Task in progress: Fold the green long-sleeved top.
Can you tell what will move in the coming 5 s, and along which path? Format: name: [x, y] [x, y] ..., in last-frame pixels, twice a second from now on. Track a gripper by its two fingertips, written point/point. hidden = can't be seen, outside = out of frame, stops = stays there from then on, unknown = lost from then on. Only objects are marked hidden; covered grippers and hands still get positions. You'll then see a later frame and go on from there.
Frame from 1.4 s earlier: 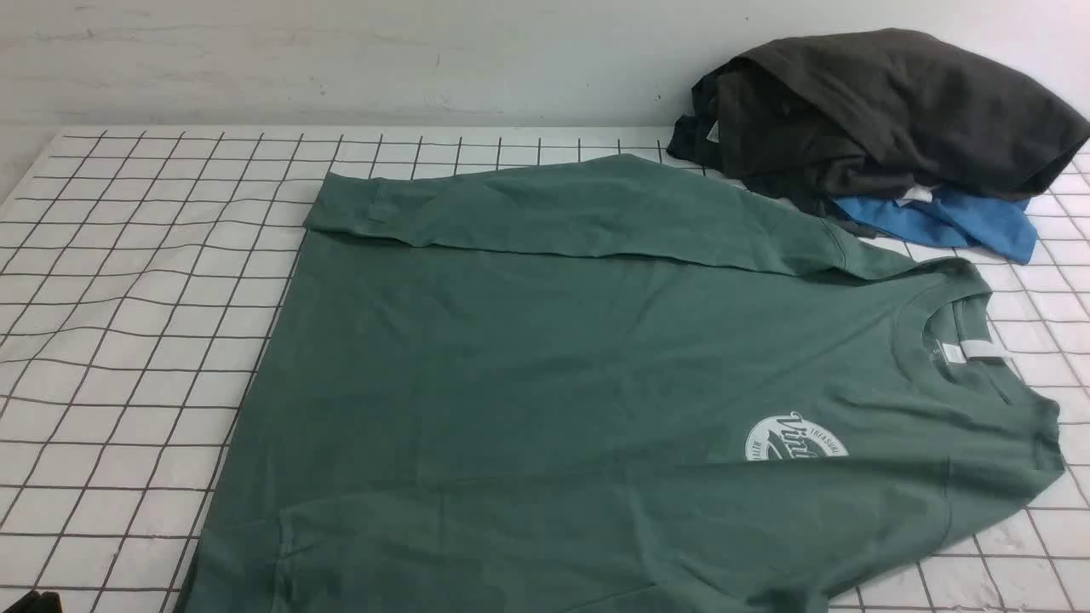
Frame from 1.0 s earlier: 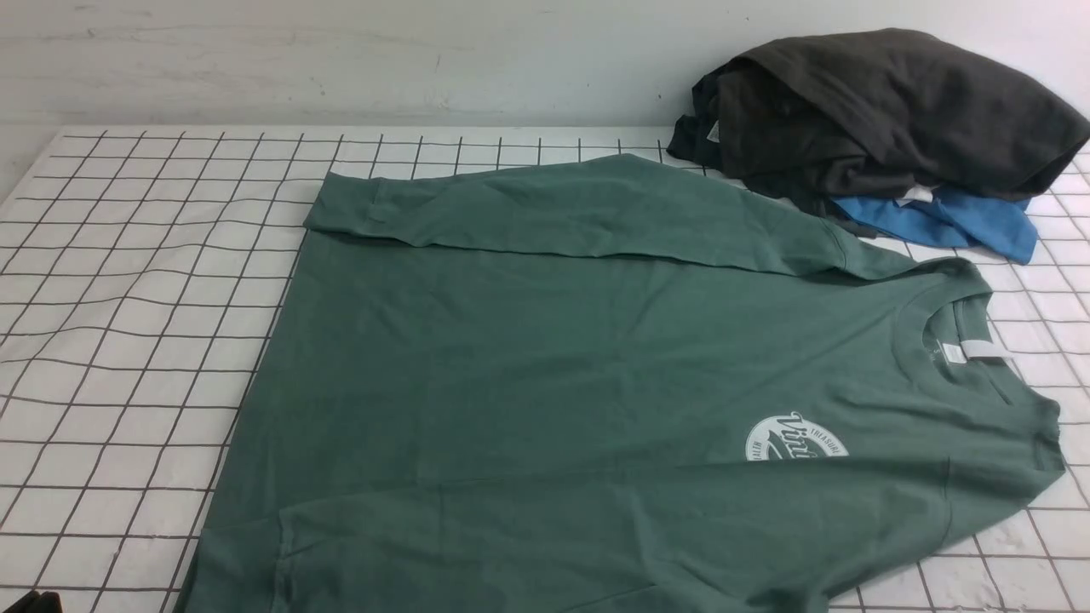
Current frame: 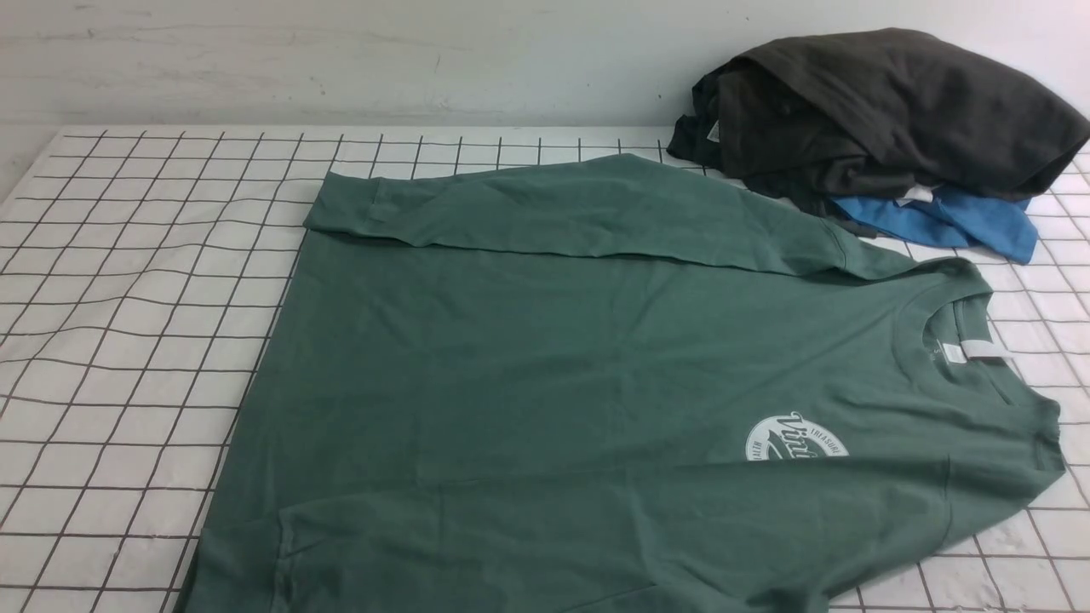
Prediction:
robot's left gripper: outside outside [91, 364]/[92, 364] [171, 540]/[225, 542] [212, 543]/[213, 543] [193, 542]/[228, 544] [214, 550]/[219, 550] [191, 521]/[219, 524] [197, 517]/[229, 520] [200, 507]/[244, 510] [218, 506]/[231, 507]
robot's right gripper: outside outside outside [939, 432]/[939, 432] [929, 424]/[929, 423] stops

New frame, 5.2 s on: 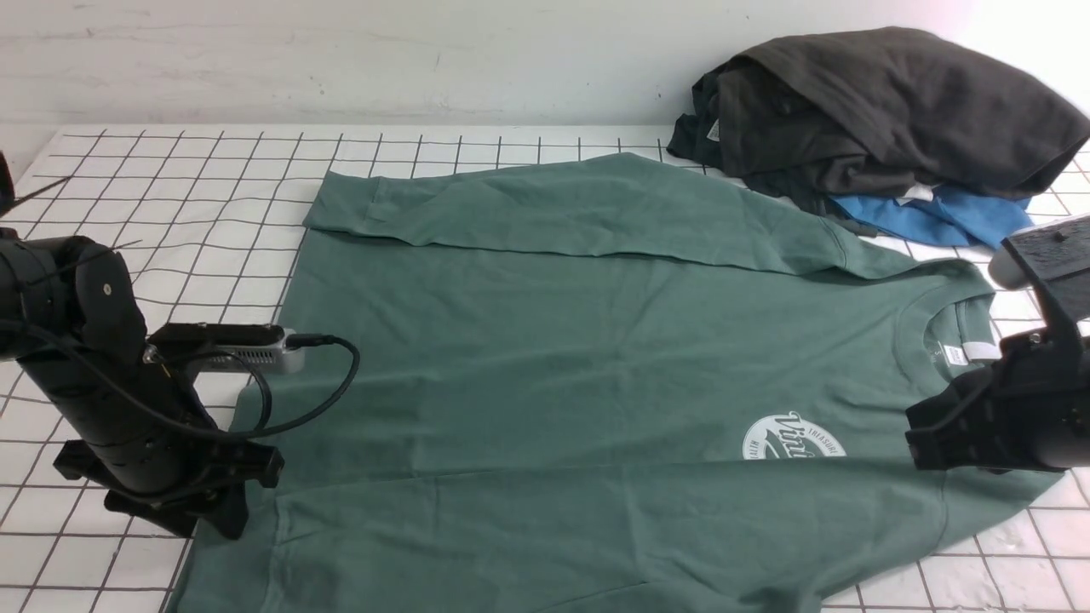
robot's left gripper: [200, 523]/[239, 525] [217, 521]/[223, 521] [198, 526]/[237, 527] [251, 451]/[252, 451] [285, 234]/[287, 235] [284, 201]/[329, 209] [297, 203]/[350, 206] [331, 198]/[335, 198] [327, 99]/[331, 100] [278, 338]/[282, 339] [325, 259]/[330, 260]
robot's right gripper: [924, 421]/[924, 421] [924, 421]/[924, 421] [923, 421]/[924, 421] [923, 421]/[924, 421] [924, 419]/[924, 419] [834, 480]/[834, 480] [732, 586]/[733, 585] [729, 587]/[730, 586] [745, 537]/[745, 537] [830, 432]/[832, 430] [823, 277]/[870, 268]

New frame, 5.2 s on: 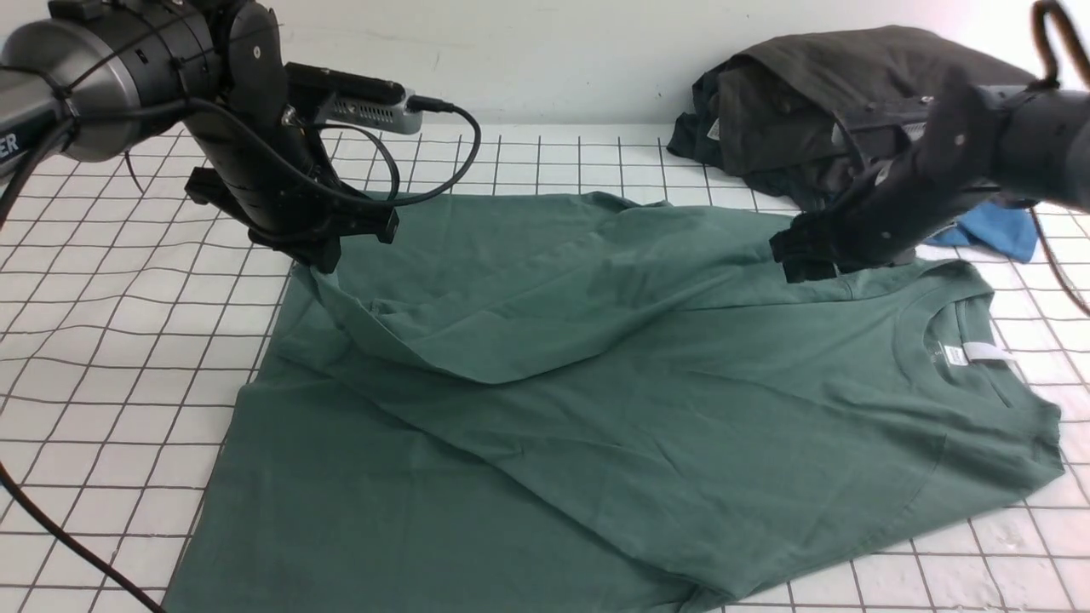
robot's left gripper: [325, 259]/[330, 260] [325, 259]/[330, 260] [301, 243]/[306, 244] [271, 271]/[319, 291] [314, 240]/[342, 251] [261, 144]/[282, 158] [229, 538]/[239, 592] [200, 583]/outside [220, 525]/[220, 527] [218, 526]/[219, 527] [229, 521]/[230, 522]
robot's right gripper: [795, 275]/[838, 267] [822, 281]/[842, 275] [895, 237]/[896, 237] [852, 239]/[871, 234] [679, 242]/[679, 242] [720, 83]/[725, 82] [661, 68]/[661, 68] [649, 106]/[650, 106] [791, 80]/[792, 79] [879, 445]/[882, 433] [939, 543]/[937, 482]

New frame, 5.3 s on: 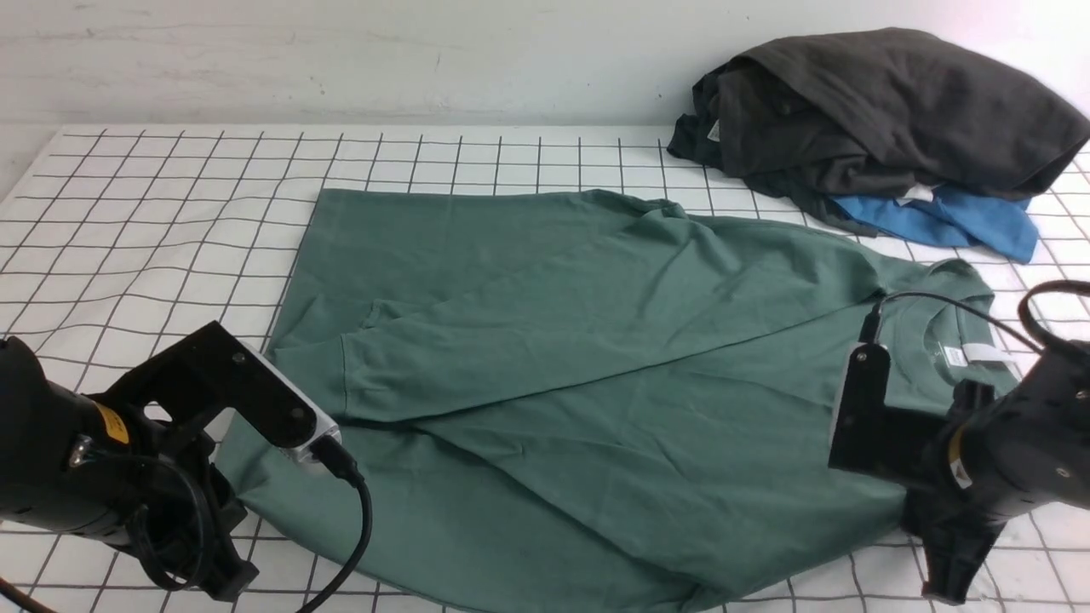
green long-sleeved top: [603, 392] [597, 291] [596, 254] [599, 258] [602, 263] [605, 267] [605, 267] [605, 266] [605, 266] [604, 266] [620, 268]
robot's left gripper: [230, 521]/[231, 522] [188, 224]/[190, 224] [275, 100]/[297, 107] [302, 167]/[339, 176] [405, 227]/[405, 227] [406, 214]/[406, 214] [432, 227]/[432, 227] [392, 215]/[392, 215] [241, 49]/[241, 49] [97, 362]/[98, 362] [117, 402]/[117, 402]
robot's right gripper: [922, 528]/[926, 496] [937, 322]/[940, 319] [833, 190]/[851, 180] [732, 184]/[740, 181] [665, 212]/[665, 212] [744, 167]/[745, 167] [682, 152]/[683, 152] [724, 138]/[728, 137] [1033, 223]/[1042, 223] [951, 316]/[1014, 329] [907, 299]/[933, 307]

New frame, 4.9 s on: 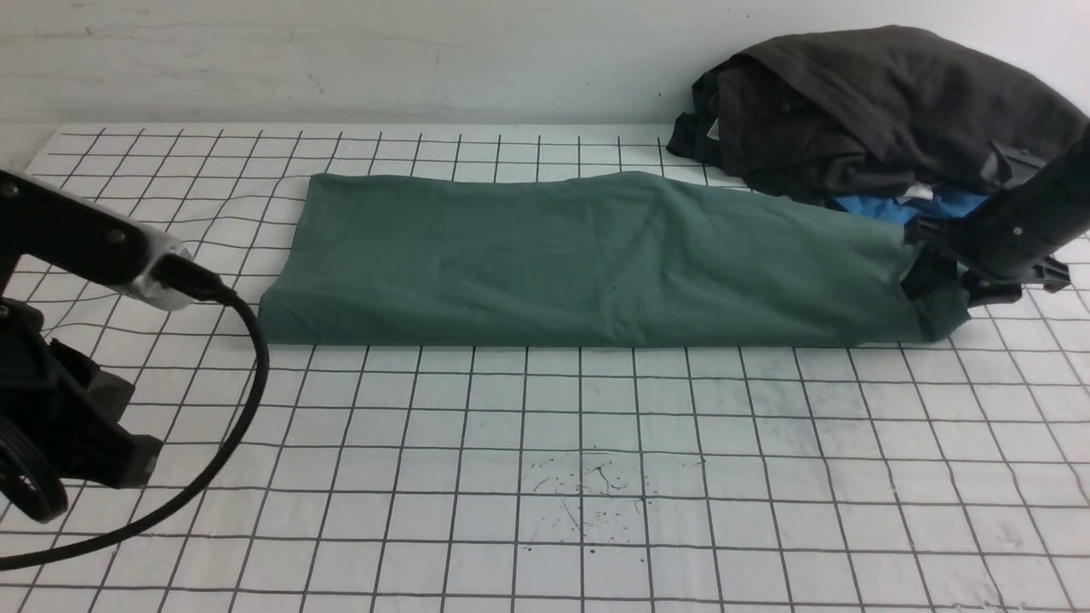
green long-sleeved top: [603, 266] [732, 283] [661, 272] [593, 283] stops
robot's left gripper: [112, 398]/[113, 398] [126, 427]/[126, 427] [143, 426]/[143, 426] [147, 426]/[147, 426] [156, 420]/[156, 420] [46, 325]/[46, 325] outside outside stops
robot's right gripper: [905, 298]/[938, 309] outside [721, 119]/[725, 118] [477, 206]/[485, 205] [471, 217]/[501, 211] [431, 264]/[432, 264] [732, 1]/[732, 1] [875, 368]/[875, 368] [920, 527]/[920, 527] [1016, 582]/[1016, 582] outside

